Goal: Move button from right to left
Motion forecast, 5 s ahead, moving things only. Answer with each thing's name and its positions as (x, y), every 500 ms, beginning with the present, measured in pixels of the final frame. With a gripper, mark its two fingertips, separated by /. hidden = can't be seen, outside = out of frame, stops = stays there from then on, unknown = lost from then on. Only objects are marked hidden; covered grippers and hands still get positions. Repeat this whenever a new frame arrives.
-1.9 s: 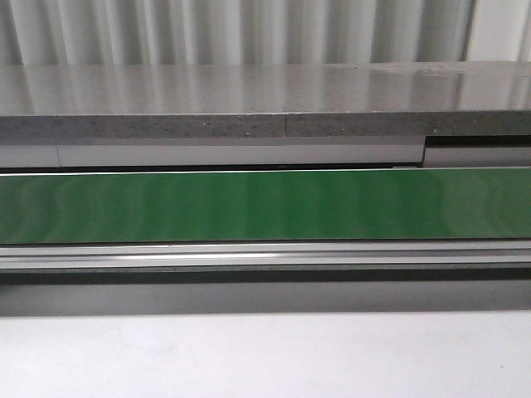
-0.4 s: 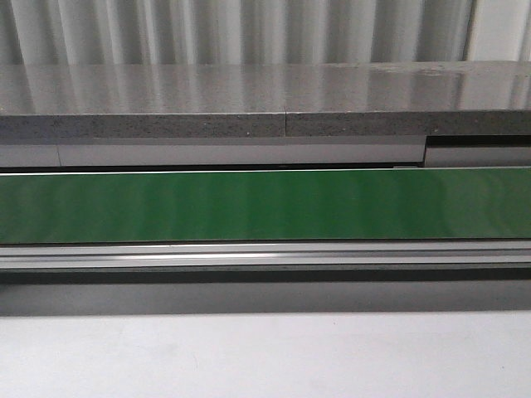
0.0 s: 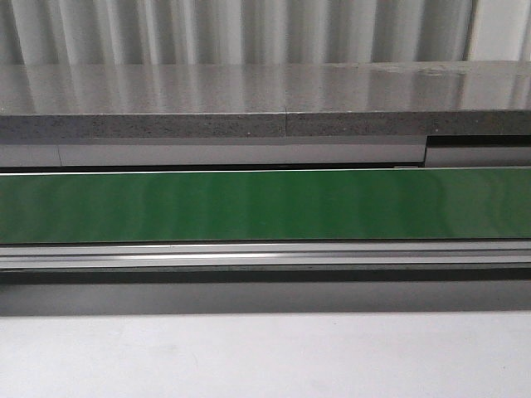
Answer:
yellow-capped push button: hidden hidden hidden hidden hidden hidden hidden hidden hidden (505, 172) (478, 173)

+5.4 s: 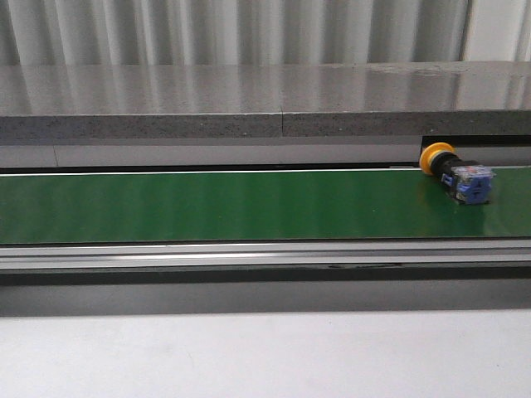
yellow-capped push button: (457, 174) (428, 175) (399, 175) (372, 175) (344, 176) (316, 176) (286, 176) (256, 177) (226, 177) (199, 178) (185, 151)
robot's left gripper: outside outside outside outside outside outside outside/(76, 87) (141, 110)/(212, 104) (185, 182)/(252, 173) (185, 208)/(230, 202) (177, 193)/(207, 190)

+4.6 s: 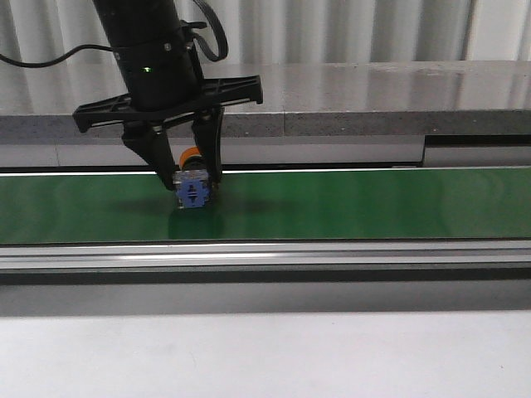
yellow-capped push button: (194, 178) (183, 144) (58, 102) hidden hidden hidden hidden hidden hidden hidden hidden
robot's left gripper: (187, 208)/(220, 204) (173, 171)/(204, 168) (31, 119)/(62, 119) outside outside outside outside outside outside outside outside

